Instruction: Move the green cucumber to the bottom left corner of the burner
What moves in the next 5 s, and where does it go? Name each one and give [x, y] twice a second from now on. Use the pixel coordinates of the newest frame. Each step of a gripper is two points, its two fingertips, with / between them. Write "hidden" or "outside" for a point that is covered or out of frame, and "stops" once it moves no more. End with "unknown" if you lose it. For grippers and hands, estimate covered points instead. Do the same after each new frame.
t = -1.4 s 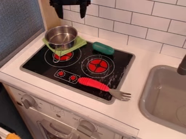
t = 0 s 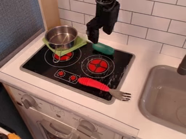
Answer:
green toy cucumber: [103, 48] [103, 48] [103, 48] [104, 48] [105, 41] [94, 33] [65, 43] [40, 55] [40, 62] [41, 64] [41, 64]
black robot gripper: [95, 43]/[109, 34] [99, 53]/[111, 43] [101, 56]/[112, 47] [103, 55]/[110, 48] [105, 48]/[110, 41] [94, 40]/[100, 32] [64, 51]/[71, 43] [38, 64]/[47, 55] [39, 70]/[47, 61] [39, 72]/[50, 62] [39, 73]/[54, 64]

